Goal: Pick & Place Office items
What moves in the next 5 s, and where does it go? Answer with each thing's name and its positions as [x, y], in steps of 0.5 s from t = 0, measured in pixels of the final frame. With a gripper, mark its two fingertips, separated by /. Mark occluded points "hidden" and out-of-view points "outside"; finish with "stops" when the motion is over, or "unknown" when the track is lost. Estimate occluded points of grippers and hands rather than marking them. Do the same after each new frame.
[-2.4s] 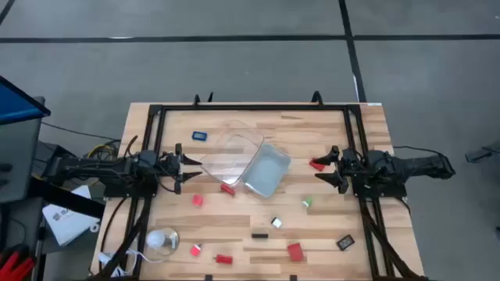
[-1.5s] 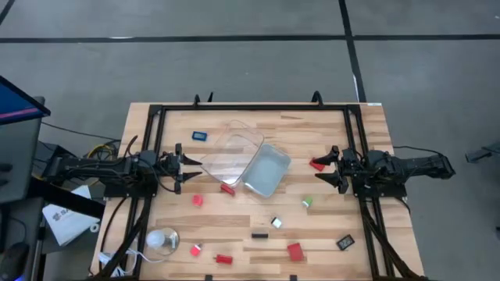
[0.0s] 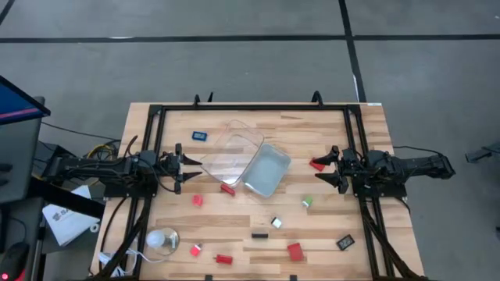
robot's left gripper: [202, 165]/[202, 172] [202, 165]/[202, 172] [202, 163]/[202, 171] [183, 175]/[178, 184] [172, 171]/[169, 182] [154, 197]/[149, 204] [170, 188]/[167, 195] [187, 179]/[184, 187] [181, 185]/[176, 199] [182, 190]/[177, 205] [183, 191]/[177, 206]
robot's right gripper: [314, 174]/[312, 161] [313, 171]/[312, 159] [323, 176]/[316, 164] [341, 192]/[330, 175] [311, 169]/[309, 153] [301, 177]/[298, 155] [301, 159]/[308, 145] [311, 175]/[322, 163] [311, 176]/[321, 166] [317, 165]/[327, 157] [314, 168]/[323, 159]

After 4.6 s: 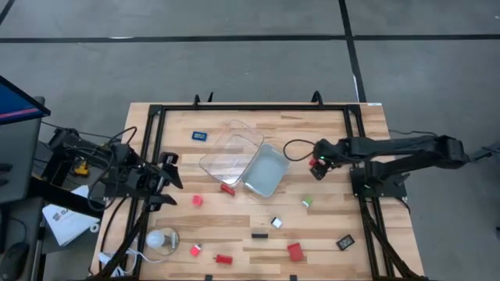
red rectangular eraser: [317, 164] [317, 164] [317, 164] hidden [303, 165] [287, 170] [267, 165] hidden hidden [269, 164] [269, 166]
robot's left gripper: [183, 190]/[177, 205] [183, 191]/[177, 206] [183, 191]/[177, 206] [177, 200]/[170, 214] stops
robot's right gripper: [316, 166]/[326, 157] [314, 169]/[323, 159] [315, 168]/[322, 160] [315, 167]/[319, 163] [305, 166]/[309, 161] [285, 173]/[289, 167] [266, 169]/[270, 163] [266, 167]/[270, 161] [273, 165]/[277, 159] [271, 167]/[275, 161] [269, 168]/[274, 161]

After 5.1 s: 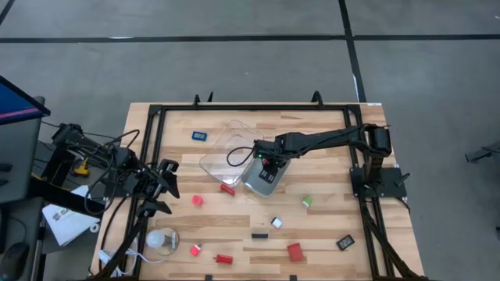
robot's right gripper: [269, 168]/[274, 161] [267, 168]/[273, 159] [285, 182]/[292, 171] [320, 230]/[323, 217] [346, 253]/[343, 241] [341, 254]/[338, 242] [344, 255]/[341, 242] [345, 250]/[340, 238] [348, 251]/[344, 239] [355, 258]/[351, 245] [359, 254]/[353, 240]

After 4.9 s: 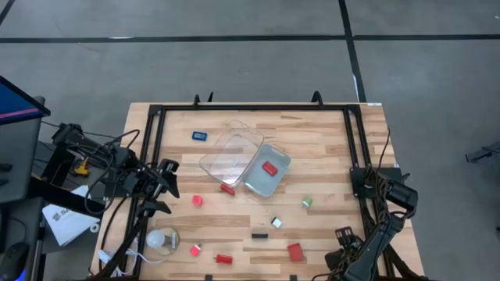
robot's right gripper: [357, 256]/[352, 241] [359, 253]/[353, 239] [354, 250]/[349, 239] [343, 246]/[340, 237] [312, 226]/[309, 217] [265, 185]/[264, 176] [262, 167]/[264, 159] [265, 171]/[267, 164] [266, 172]/[268, 165] [268, 173]/[270, 165] [274, 170]/[277, 159]

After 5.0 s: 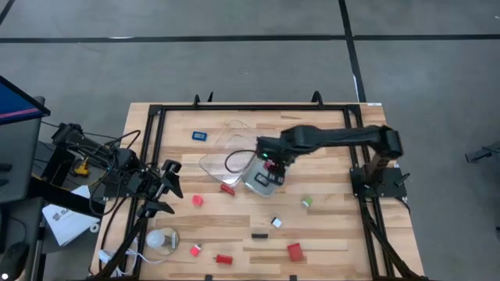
slim black stick: [260, 236] [260, 236] [260, 236] [260, 236] [260, 236] [260, 236] [260, 236] [260, 236] [260, 236] [259, 235] [262, 213]
robot's right gripper: [274, 170]/[277, 159] [290, 202]/[294, 190] [279, 220]/[280, 209] [268, 239]/[268, 228] [264, 246]/[263, 234] [264, 240]/[264, 229] [266, 239]/[265, 229] [264, 240]/[264, 230] [264, 240]/[264, 231] [264, 236]/[264, 233] [260, 217]/[261, 214]

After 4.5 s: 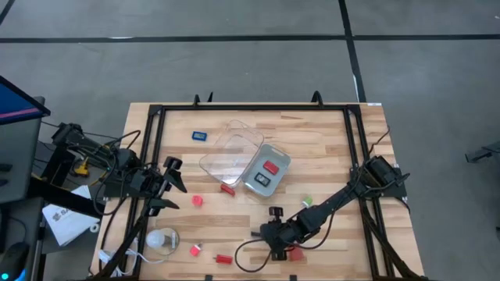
slim black stick: [259, 235] [262, 213] [264, 192] [266, 170] [267, 171] [268, 173] [270, 173] [270, 173] [270, 173] [272, 171] [273, 169]
robot's right gripper: [264, 236]/[264, 233] [260, 217]/[261, 214] [262, 169]/[263, 167] [271, 173]/[272, 170] [270, 174]/[271, 171] [270, 173]/[272, 168] [265, 182]/[266, 176] [253, 207]/[253, 200] [236, 220]/[238, 213] [231, 202]/[235, 197] [230, 199]/[233, 194]

